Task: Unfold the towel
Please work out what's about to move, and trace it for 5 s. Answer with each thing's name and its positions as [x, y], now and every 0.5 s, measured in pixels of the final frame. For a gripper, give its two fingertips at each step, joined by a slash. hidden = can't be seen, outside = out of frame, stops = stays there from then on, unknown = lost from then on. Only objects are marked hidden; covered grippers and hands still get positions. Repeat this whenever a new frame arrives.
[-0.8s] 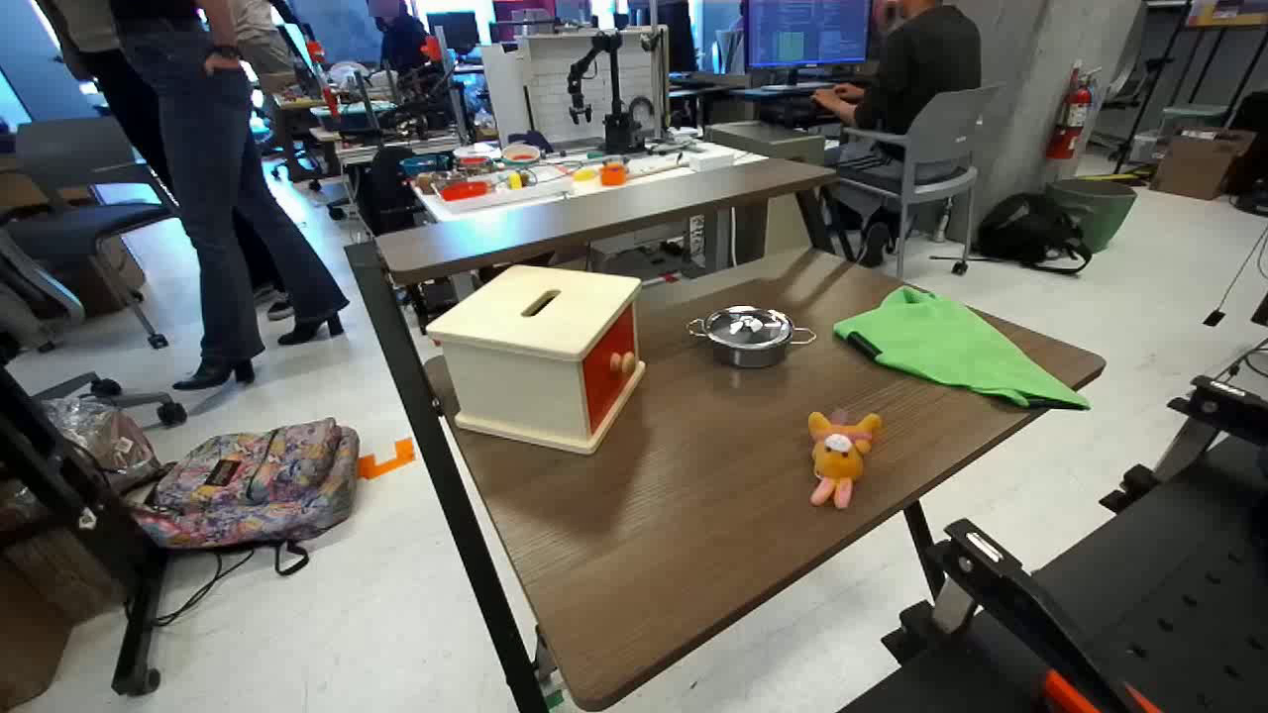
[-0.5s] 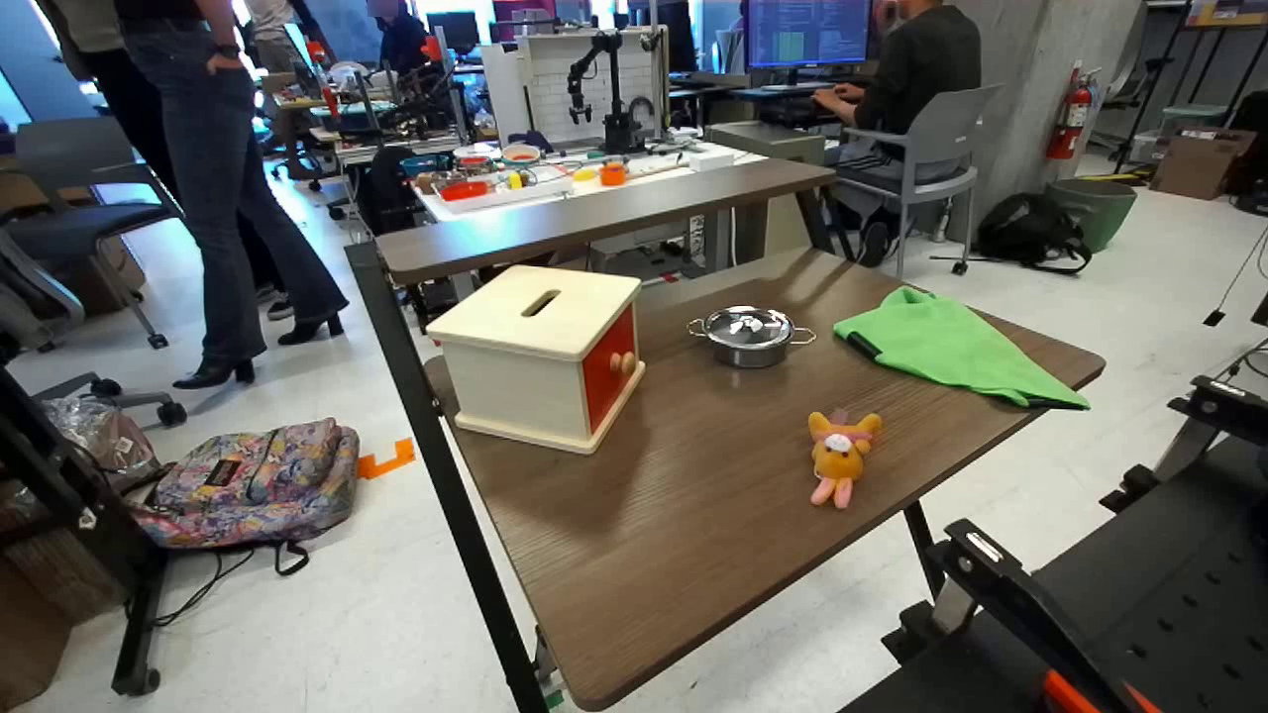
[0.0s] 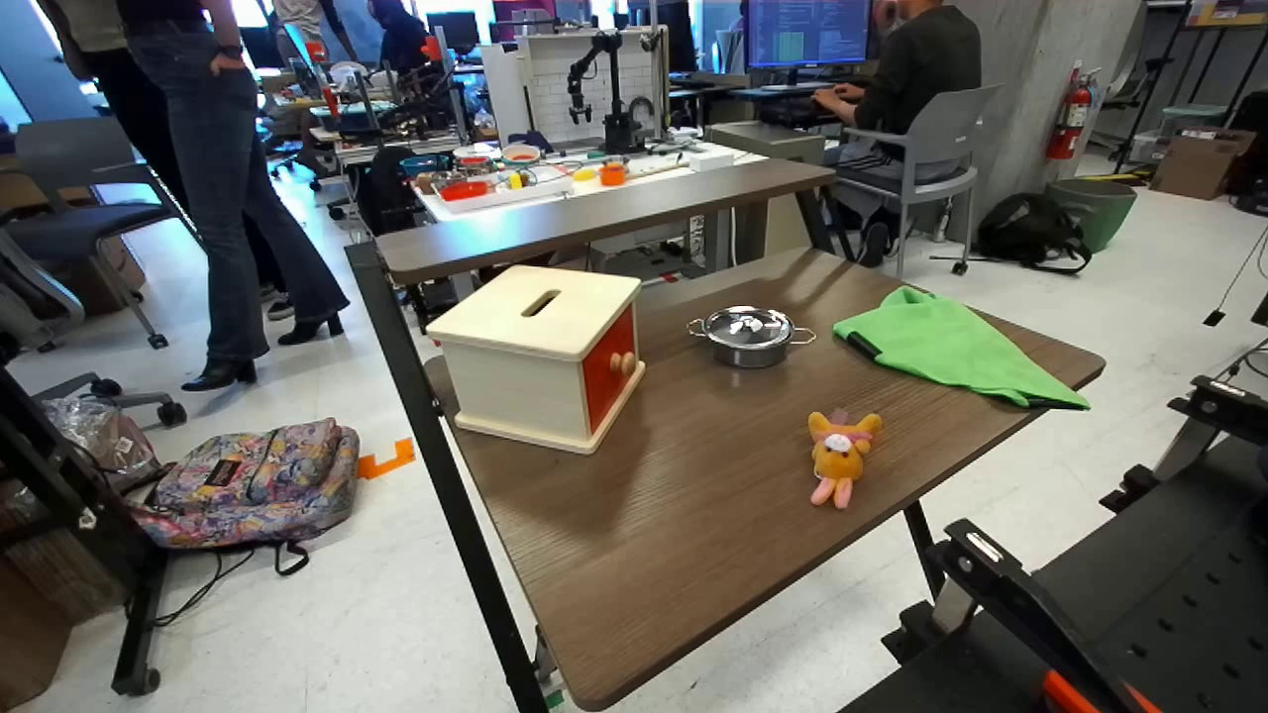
gripper: outside outside outside outside [1237, 26]/[1064, 60] [1200, 141]/[1043, 169] [1199, 147]/[1044, 175] [1104, 201]/[976, 216] [993, 276]/[891, 278] [978, 324]/[884, 319] [968, 343]/[879, 337]

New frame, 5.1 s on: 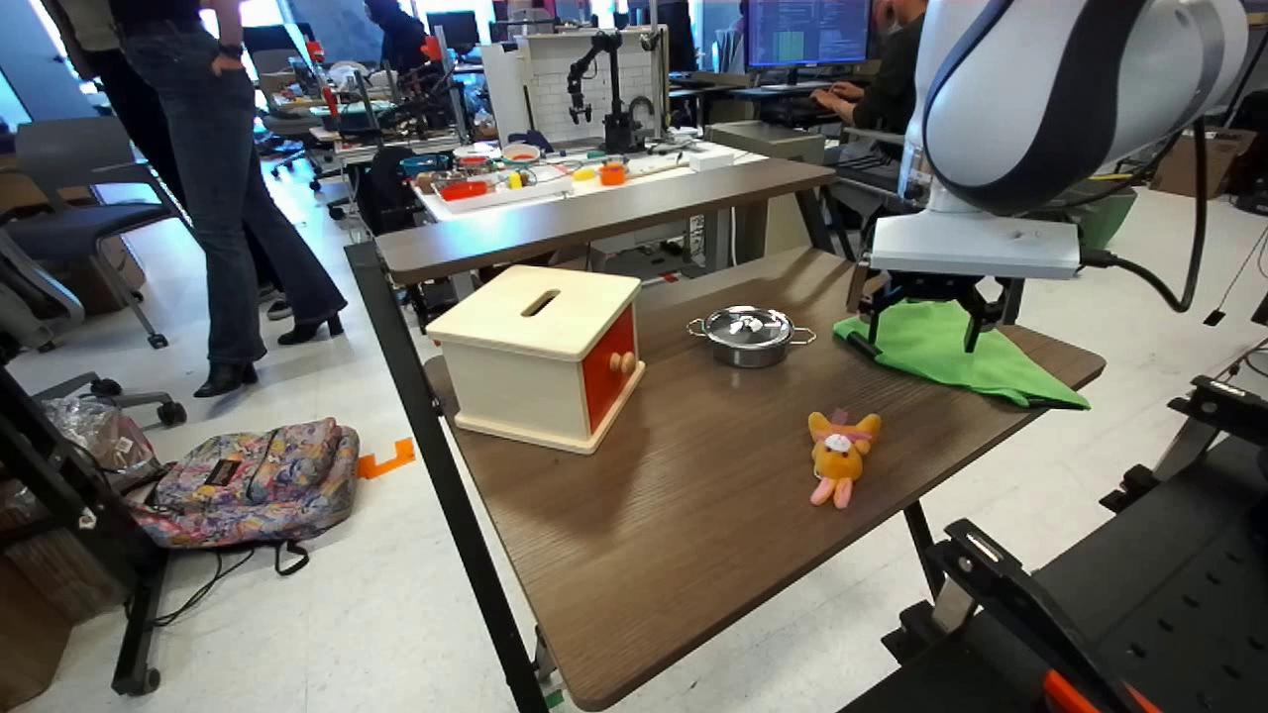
green towel: [951, 349] [951, 349] [953, 349] [953, 350] [942, 351] [930, 351] [923, 349] [975, 352] [1033, 368] [1001, 372] [997, 375]
gripper: [965, 345]/[877, 338] [926, 344]/[843, 336] [885, 350]/[840, 346] [871, 350]/[868, 350] [854, 335]/[851, 335] [861, 296]/[858, 296] [957, 296]/[953, 296] [1106, 308]/[1101, 308] [1202, 349]/[1196, 349] [1255, 379]/[1198, 381] outside/[1162, 376]

